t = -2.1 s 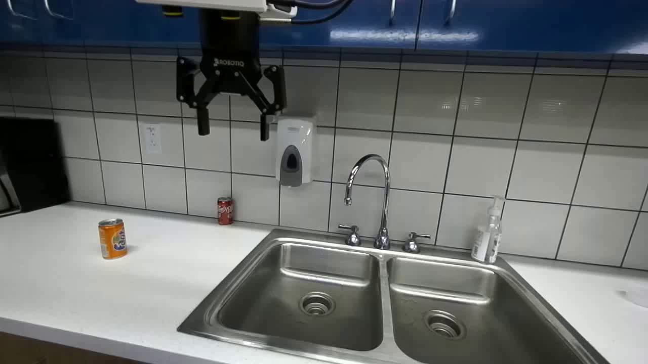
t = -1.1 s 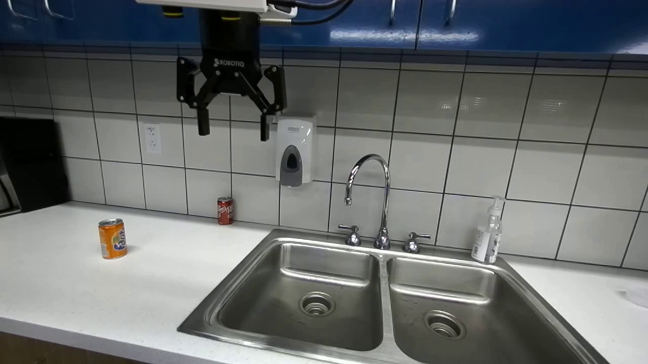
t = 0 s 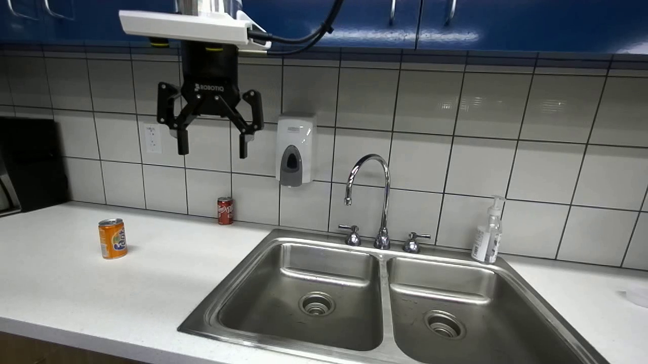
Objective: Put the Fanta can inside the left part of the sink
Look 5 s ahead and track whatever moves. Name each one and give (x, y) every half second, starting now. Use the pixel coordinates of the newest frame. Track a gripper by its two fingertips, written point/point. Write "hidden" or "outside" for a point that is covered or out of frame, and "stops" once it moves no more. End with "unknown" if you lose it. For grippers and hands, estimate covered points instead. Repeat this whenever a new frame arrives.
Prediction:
gripper: (243, 157)/(188, 154) (226, 163)/(172, 165) (207, 176)/(157, 182) (182, 189)/(134, 196) (157, 197)/(111, 204) (157, 186)/(115, 191) (149, 191)/(109, 191) (128, 204)/(86, 203) (97, 211)/(50, 212) (117, 210)/(75, 215) (125, 220)/(85, 225)

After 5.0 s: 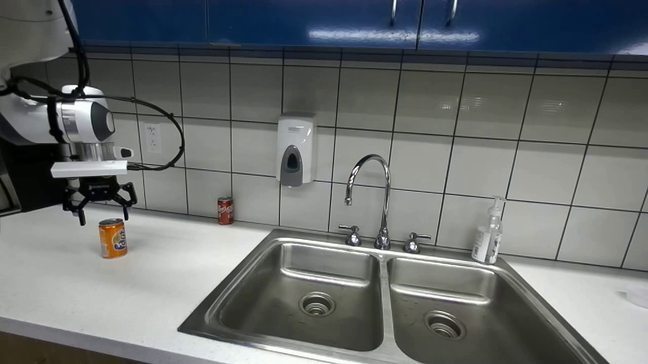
orange Fanta can: (112, 239) (112, 239) (112, 239) (113, 238) (114, 237) (114, 235) (114, 227) (119, 221) (127, 215) (141, 212) (158, 209)
gripper: (125, 220)/(85, 225) (129, 228)/(90, 234) (131, 234)/(93, 239) (127, 238)/(99, 242) (126, 239)/(101, 242) (128, 235)/(103, 238) (127, 228)/(101, 232) (133, 222)/(107, 226) (141, 215)/(115, 220) (155, 212)/(129, 216) (171, 210)/(146, 214)

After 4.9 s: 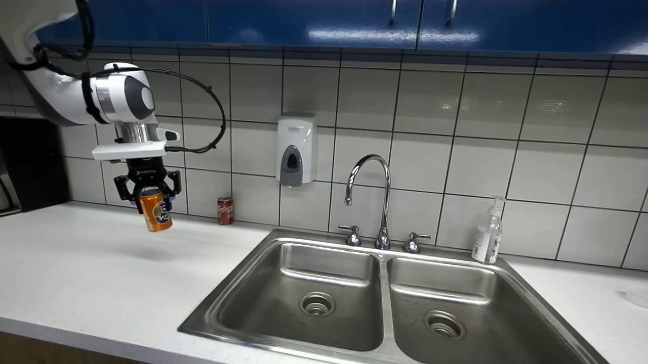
orange Fanta can: (155, 209) (178, 208) (202, 210) (225, 216) (249, 222) (268, 232) (274, 242) (279, 250) (286, 257) (289, 264) (290, 271)
gripper: (169, 211)/(143, 214) (191, 209)/(167, 212) (214, 211)/(191, 212) (234, 217)/(212, 216) (260, 224)/(238, 222) (282, 236)/(259, 233) (289, 245)/(265, 242) (291, 254)/(267, 250) (300, 261)/(276, 258) (302, 268)/(278, 266) (302, 275)/(277, 273)

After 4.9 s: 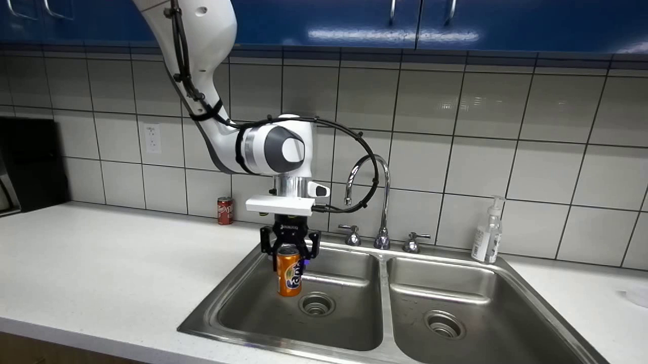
orange Fanta can: (290, 271) (289, 272) (287, 271) (280, 281) (284, 301) (289, 315) (296, 321) (303, 327) (307, 330) (311, 332) (313, 333)
gripper: (302, 274)/(277, 272) (302, 275)/(278, 273) (300, 275)/(275, 273) (292, 285)/(267, 283) (299, 305)/(272, 306) (303, 322)/(276, 324) (310, 326)/(283, 329) (317, 333)/(291, 339) (320, 337)/(296, 344) (323, 338)/(296, 345) (330, 338)/(293, 348)

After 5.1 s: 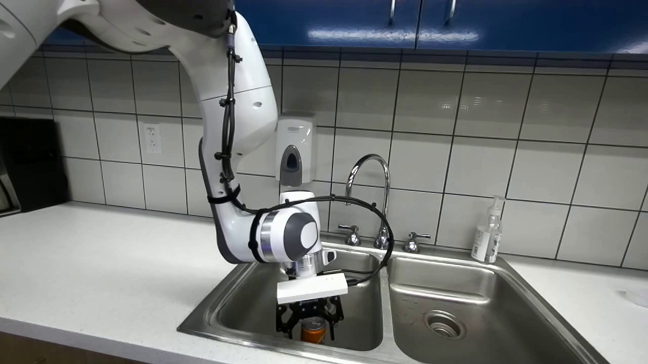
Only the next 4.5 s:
gripper: (330, 339)/(293, 348) (334, 331)/(297, 340) (335, 319)/(298, 328) (332, 306)/(295, 317) (325, 292)/(287, 307) (305, 275)/(267, 293) (282, 262)/(241, 277) (244, 252)/(199, 262) (216, 245)/(170, 253) (200, 243)/(152, 251)

